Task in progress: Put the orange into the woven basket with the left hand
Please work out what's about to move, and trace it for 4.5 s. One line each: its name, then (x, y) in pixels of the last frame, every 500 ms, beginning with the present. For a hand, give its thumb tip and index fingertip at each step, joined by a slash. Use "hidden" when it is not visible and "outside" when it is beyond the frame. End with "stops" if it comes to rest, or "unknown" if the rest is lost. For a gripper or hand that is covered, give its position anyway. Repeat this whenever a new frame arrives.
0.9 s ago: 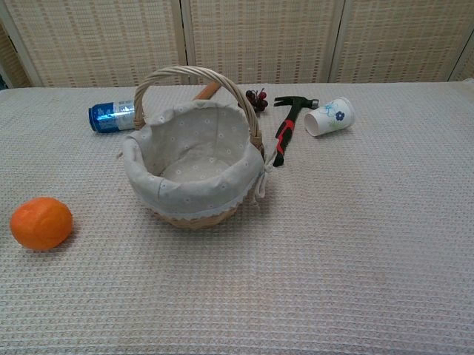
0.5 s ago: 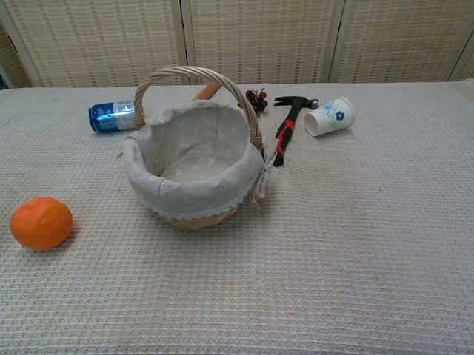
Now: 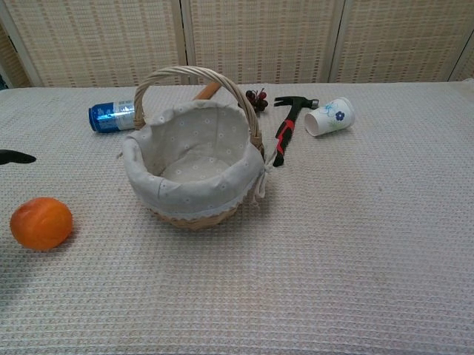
orange: (41, 223) (41, 223) (37, 206) (9, 152) (36, 103) (98, 123) (121, 126) (153, 138) (193, 182) (200, 189)
left robot hand: (0, 240)/(35, 159) (46, 252)/(84, 179) (49, 229)/(77, 169) (22, 173)/(38, 140) (57, 123)/(71, 88) (119, 138)/(127, 104) (144, 138)/(148, 105) (167, 142)/(168, 78) (161, 163)/(165, 87) (118, 185)/(136, 109)

